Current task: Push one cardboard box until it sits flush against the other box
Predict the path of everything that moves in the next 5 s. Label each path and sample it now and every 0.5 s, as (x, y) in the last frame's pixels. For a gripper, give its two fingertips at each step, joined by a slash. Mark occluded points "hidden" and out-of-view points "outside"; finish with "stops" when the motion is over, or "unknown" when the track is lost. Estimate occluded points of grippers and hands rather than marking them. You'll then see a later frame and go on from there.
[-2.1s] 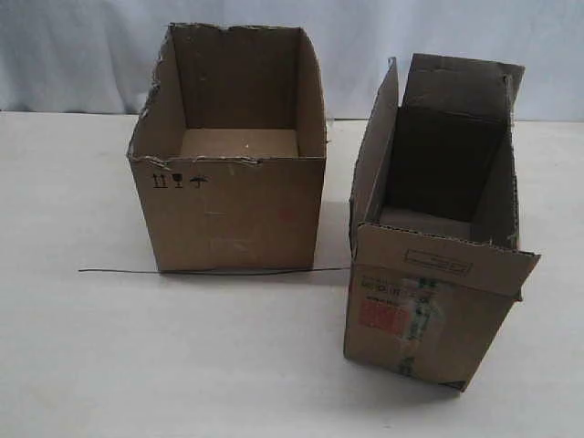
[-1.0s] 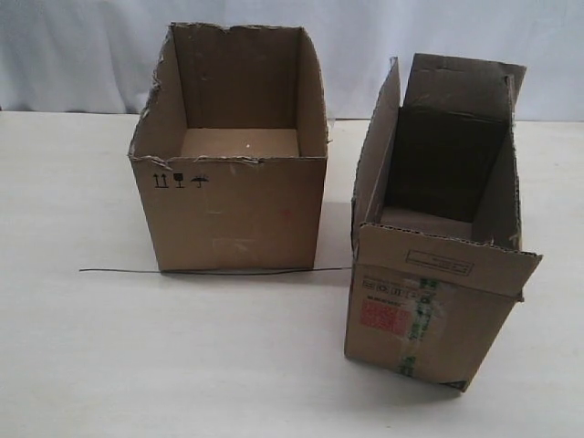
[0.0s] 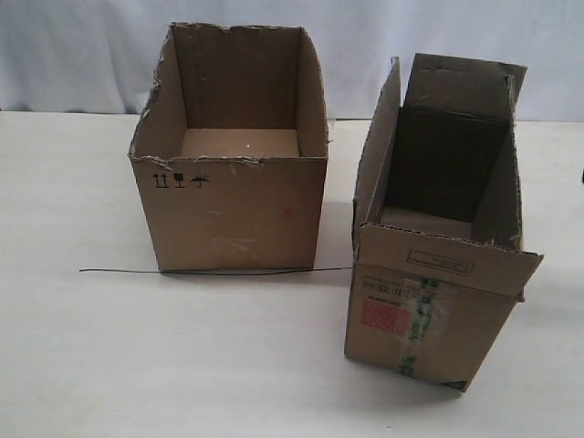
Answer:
narrow cardboard box with green tape: (435, 226) (437, 226) (443, 224) (442, 225) (442, 225) (439, 222) (428, 206) (413, 187) (406, 177) (407, 175) (397, 170)
robot's right gripper: outside (504, 220)/(505, 223) (453, 209)/(454, 212) (483, 245)/(485, 247) outside outside (438, 338)/(442, 339) (419, 276)/(423, 276) (453, 233)/(458, 233) (528, 226)/(533, 228) (476, 216)/(479, 218)

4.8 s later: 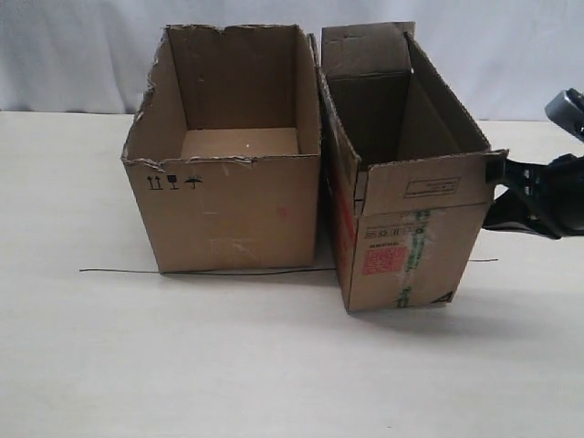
narrow cardboard box with green tape: (401, 171) (391, 169) (398, 170) (396, 170) (389, 152) (390, 146) (388, 141) (387, 141) (384, 141) stops
robot's right gripper: (483, 216)/(486, 218) (465, 208)/(468, 210) (528, 214)/(532, 215) (439, 259)/(443, 260) (423, 216)/(427, 217) (427, 202)/(431, 204) (412, 194)/(416, 195) (511, 183)/(515, 185) (453, 173)/(456, 175) (447, 169)/(450, 171) (435, 131)/(437, 133)

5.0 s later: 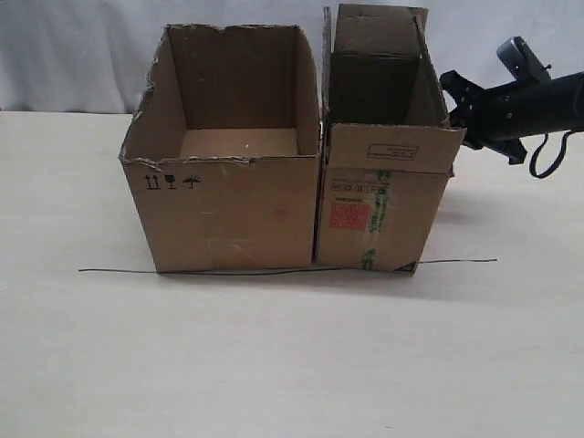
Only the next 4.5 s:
robot's right gripper: (435, 131)/(437, 133) (422, 137)/(425, 140) (553, 64)/(557, 66) outside outside outside outside stops

